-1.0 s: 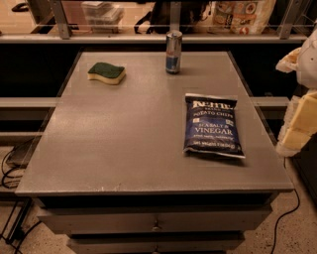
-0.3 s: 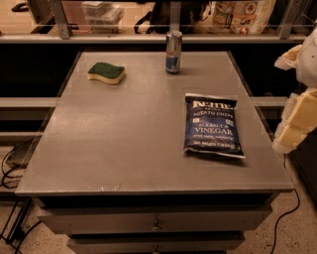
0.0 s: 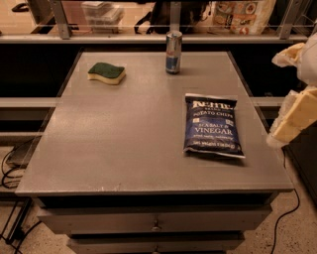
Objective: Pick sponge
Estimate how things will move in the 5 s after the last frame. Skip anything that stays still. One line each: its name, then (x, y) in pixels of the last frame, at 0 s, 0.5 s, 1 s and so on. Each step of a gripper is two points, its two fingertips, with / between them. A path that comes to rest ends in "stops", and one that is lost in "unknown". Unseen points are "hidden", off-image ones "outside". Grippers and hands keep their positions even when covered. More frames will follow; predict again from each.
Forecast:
robot gripper: (270, 143)/(273, 61) (239, 126)/(241, 53) (227, 121)/(229, 50) (212, 118)/(218, 52) (179, 109)/(190, 50) (159, 106)/(170, 50) (140, 102)/(151, 49) (123, 99)/(137, 52) (113, 99)/(135, 60) (105, 94)/(129, 59) (99, 90)/(124, 60)

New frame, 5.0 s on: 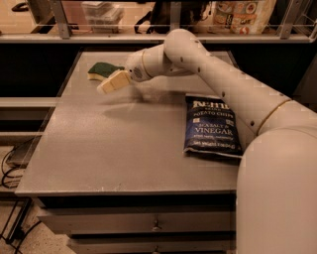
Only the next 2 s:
green and yellow sponge: (106, 73) (106, 73) (99, 74) (102, 68) (107, 55)
robot gripper: (99, 90)/(124, 60) (95, 87)/(117, 61) (95, 81)/(106, 66) (99, 75)/(108, 61) (106, 63)/(114, 46)

